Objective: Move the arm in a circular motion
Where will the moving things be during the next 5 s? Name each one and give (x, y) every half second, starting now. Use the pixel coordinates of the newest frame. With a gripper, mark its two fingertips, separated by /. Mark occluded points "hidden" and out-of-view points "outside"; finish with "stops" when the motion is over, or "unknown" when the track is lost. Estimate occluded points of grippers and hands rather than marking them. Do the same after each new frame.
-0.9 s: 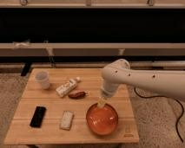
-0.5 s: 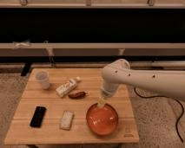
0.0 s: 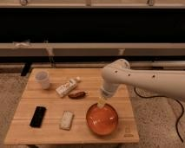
robot's right gripper: (99, 107)/(106, 93) (99, 107)/(106, 93) (99, 107)/(106, 93) (99, 107)/(106, 93) (99, 101)/(107, 88) (94, 85)/(100, 73) (78, 81)/(83, 69) (60, 90)/(61, 76) (53, 105)/(51, 88) (67, 119)/(66, 99) (91, 113)/(94, 94)

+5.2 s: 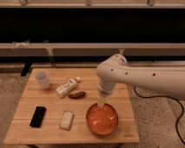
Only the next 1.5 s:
robot's right gripper: (99, 106)/(102, 90) (108, 90)/(112, 77) (98, 79)/(102, 67) (84, 79)/(86, 67)

